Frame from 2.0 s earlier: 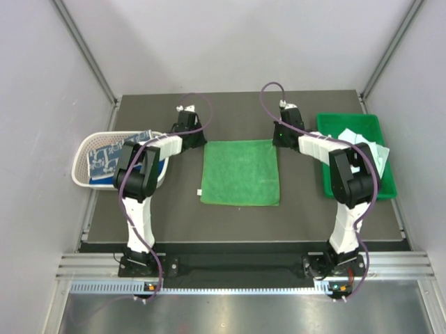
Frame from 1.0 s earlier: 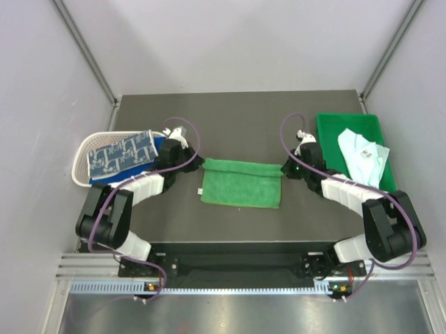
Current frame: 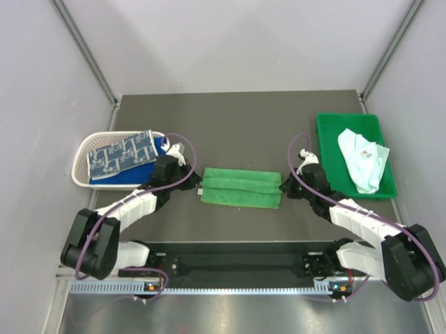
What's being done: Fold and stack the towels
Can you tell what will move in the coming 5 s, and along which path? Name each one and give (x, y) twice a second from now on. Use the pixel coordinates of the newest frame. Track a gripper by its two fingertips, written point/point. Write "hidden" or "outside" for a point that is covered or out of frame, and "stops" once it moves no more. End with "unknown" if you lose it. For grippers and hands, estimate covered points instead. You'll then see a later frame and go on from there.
green towel: (241, 188) (241, 189) (241, 189) (241, 189) (241, 189) (241, 189) (241, 189) (241, 189) (241, 189) (233, 186) (209, 173)
robot's left gripper: (201, 179)/(201, 179) (201, 185)/(201, 185) (200, 189)/(202, 188) (203, 181)/(204, 181) (206, 197)/(208, 196) (201, 197)/(205, 197) (198, 179)/(209, 177) (199, 190)/(211, 187) (206, 188)/(217, 186) (209, 187)/(209, 187) (179, 150)/(179, 150)
robot's right gripper: (281, 186)/(281, 186) (281, 191)/(281, 191) (278, 193)/(283, 194) (276, 186)/(283, 187) (274, 203)/(280, 204) (276, 204)/(281, 204) (278, 189)/(284, 189) (273, 190)/(279, 190) (271, 189)/(277, 189) (270, 189)/(276, 189) (266, 179)/(272, 178)

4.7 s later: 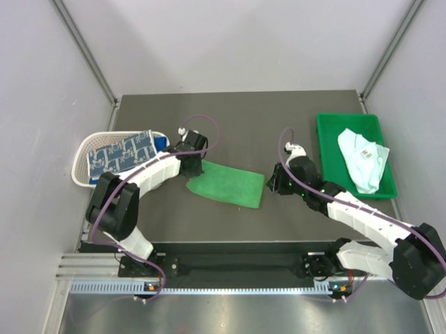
green towel: (226, 184) (194, 163) (166, 147) (153, 145) (138, 147) (131, 152) stops
robot's left gripper: (195, 174)/(195, 174) (166, 139)/(166, 139) (145, 124)/(145, 124) (121, 122)/(121, 122) (94, 132)/(102, 130) (91, 139)/(106, 133) (181, 147)/(196, 147) (216, 175)/(228, 178) (216, 178)/(228, 182) stops
robot's right gripper: (268, 183)/(274, 183) (265, 180)/(271, 180) (262, 179)/(268, 178) (259, 178)/(265, 177) (257, 179)/(262, 178) (256, 180)/(262, 179) (293, 146)/(303, 148) (351, 140)/(364, 148) (356, 146)/(367, 152) (357, 156)/(359, 157) (354, 155)/(357, 157)

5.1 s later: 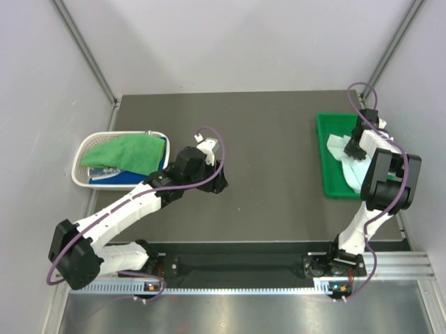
pale mint towel: (357, 160) (354, 161) (350, 157) (309, 137) (247, 162) (243, 206) (242, 218) stops
robot's left gripper: (216, 181)/(227, 184) (216, 181)/(227, 184) (216, 181)/(227, 184) (206, 166)/(218, 168) (164, 145)/(177, 142) (199, 167)/(210, 166) (221, 178)/(232, 178) (223, 171)/(234, 171) (228, 168)/(229, 168) (228, 168)/(228, 168) (220, 172)/(229, 172)
robot's right gripper: (351, 156)/(355, 158) (347, 160)/(350, 161) (350, 151)/(350, 151) (295, 109)/(295, 109) (218, 181)/(218, 181) (225, 251)/(228, 247) (268, 187)/(282, 187) (280, 178)/(293, 179) (274, 174)/(286, 175) (276, 171)/(276, 171) (276, 171)/(276, 171)

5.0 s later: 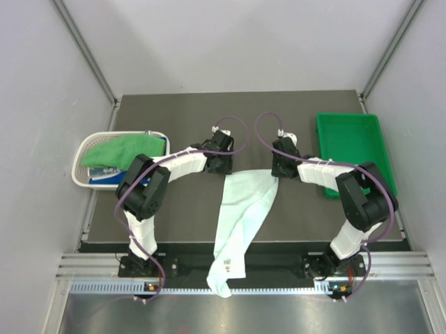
pale mint towel: (241, 220) (241, 219) (241, 219) (241, 219) (241, 219) (238, 187) (241, 170) (250, 171) (249, 175) (252, 175) (249, 170)
robot's left gripper: (220, 172)/(229, 172) (216, 175)/(228, 175) (216, 173)/(232, 172) (226, 173)/(234, 173) (226, 172)/(226, 172) (217, 146)/(217, 146) (207, 130)/(207, 130) (207, 138)/(207, 138) (205, 138)/(205, 138) (208, 132)/(208, 132) (211, 100)/(211, 100)
robot's right gripper: (276, 171)/(276, 171) (275, 171)/(276, 171) (275, 172)/(275, 172) (275, 172)/(275, 172) (274, 172)/(274, 172) (273, 143)/(273, 143) (281, 123)/(281, 123) (298, 134)/(298, 134) (301, 133)/(301, 133) (301, 129)/(301, 129) (270, 100)/(270, 100)

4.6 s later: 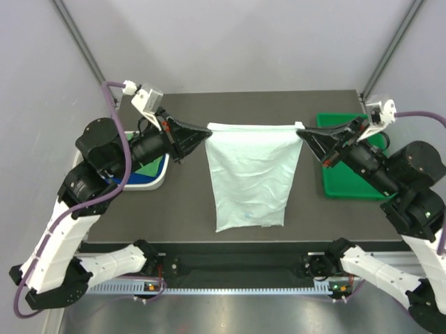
pale mint towel: (252, 175) (248, 170) (244, 165) (243, 168) (243, 173) stops
robot's left gripper: (210, 130)/(210, 130) (210, 99)/(210, 99) (212, 109)/(212, 109) (217, 149)/(217, 149) (212, 163)/(212, 163) (210, 170)/(214, 170) (208, 168)/(213, 168) (208, 165)/(213, 164) (206, 162)/(212, 161) (205, 175)/(212, 173) (206, 178)/(214, 176)
robot's right gripper: (299, 127)/(299, 127) (269, 99)/(269, 99) (262, 104)/(262, 104) (267, 138)/(267, 138) (269, 152)/(276, 151) (259, 148)/(265, 148) (263, 155)/(270, 156) (261, 160)/(262, 160) (260, 174)/(264, 173) (265, 174)/(272, 173) (263, 178)/(270, 177)

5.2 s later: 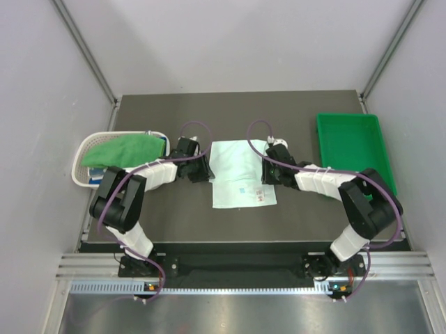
pale mint towel: (242, 174) (242, 174) (242, 174) (243, 173) (243, 164) (244, 169) (244, 174) (244, 175) (244, 177) stops
robot's left gripper: (208, 179)/(214, 177) (210, 179)/(212, 179) (210, 178)/(210, 178) (213, 165)/(213, 165) (216, 121)/(216, 121) (214, 150)/(214, 150) (214, 169)/(214, 169) (215, 177)/(215, 177) (214, 186)/(214, 186) (214, 194)/(214, 194) (213, 201)/(213, 201)
robot's right gripper: (263, 178)/(270, 178) (264, 178)/(269, 178) (267, 176)/(267, 176) (267, 161)/(267, 161) (272, 114)/(272, 114) (275, 154)/(275, 154) (274, 169)/(274, 169) (274, 178)/(274, 178) (276, 186)/(276, 186) (276, 196)/(276, 196) (277, 201)/(277, 201)

